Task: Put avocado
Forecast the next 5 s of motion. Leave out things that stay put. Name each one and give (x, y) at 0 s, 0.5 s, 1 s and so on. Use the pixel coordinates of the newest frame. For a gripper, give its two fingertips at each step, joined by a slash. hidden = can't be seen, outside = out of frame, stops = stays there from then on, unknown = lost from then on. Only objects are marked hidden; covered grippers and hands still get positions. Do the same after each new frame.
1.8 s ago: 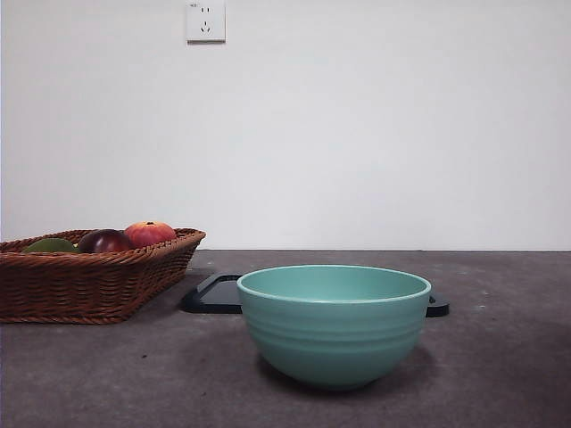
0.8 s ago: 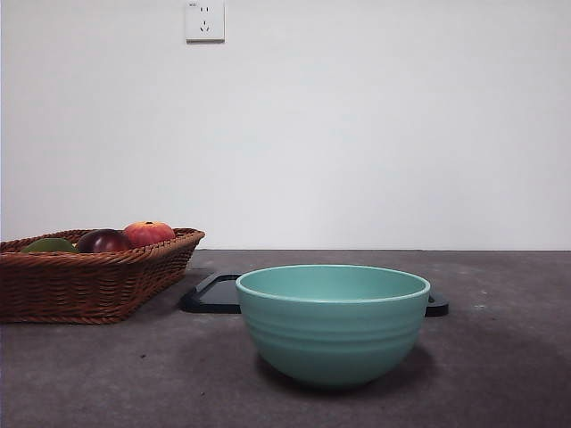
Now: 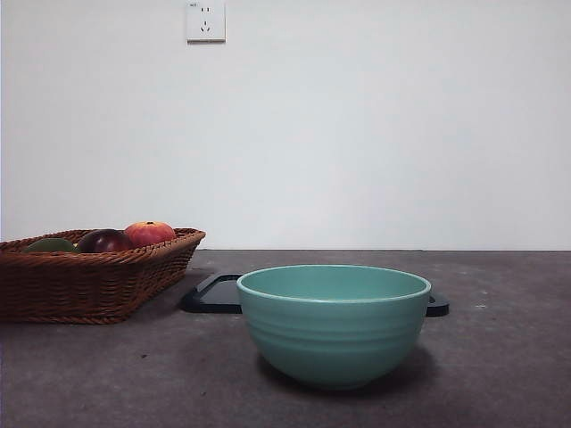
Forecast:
green avocado: (50, 263) (50, 263) (50, 263) (50, 263) (50, 263) (50, 263) (50, 263) (51, 254) (46, 221) (107, 120) (252, 106)
left gripper: outside outside outside outside (0, 159)/(95, 143) (9, 200)/(102, 190) (11, 260)/(99, 254) (16, 273)/(91, 269) (21, 246)/(86, 242) (101, 162)/(156, 143) (249, 161)/(312, 131)

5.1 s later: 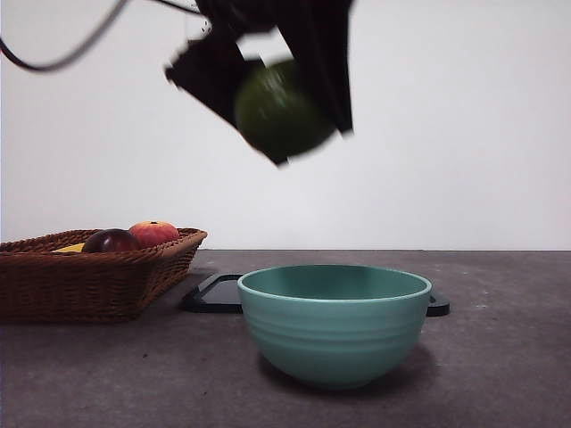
green avocado: (285, 109) (327, 250) (320, 287) (318, 315) (332, 320) (332, 320) (332, 320) (332, 320) (324, 319) (315, 245) (308, 225)
teal bowl: (334, 325) (334, 325) (334, 325) (327, 325) (331, 326) (331, 326) (331, 326) (331, 326) (331, 326) (319, 247) (311, 226)
left gripper: (281, 166)/(348, 135) (308, 277)/(385, 286) (292, 316)/(372, 320) (284, 319)/(403, 308) (277, 100)/(385, 34) outside outside outside outside outside outside
right gripper: outside outside outside outside outside outside outside (352, 199)/(457, 241) (377, 317)/(454, 326) (372, 239)/(400, 243) (358, 203)/(380, 206)

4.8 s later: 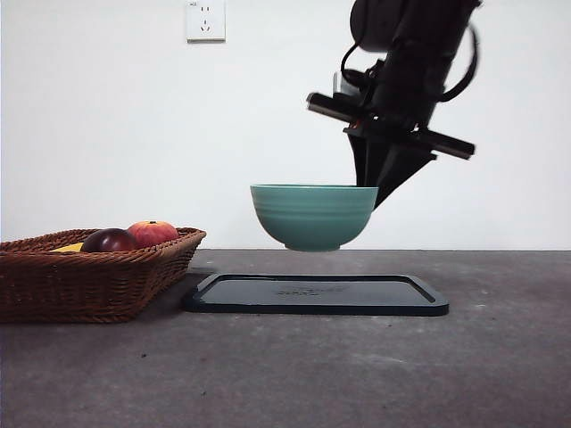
green avocado: (310, 216) (303, 242) (297, 262) stops
teal bowl: (314, 216) (307, 244) (301, 266) stops
right gripper: (364, 207)/(372, 210) (349, 195)/(393, 199) (356, 167)/(432, 168) (431, 92)/(516, 86) outside outside outside outside outside outside outside

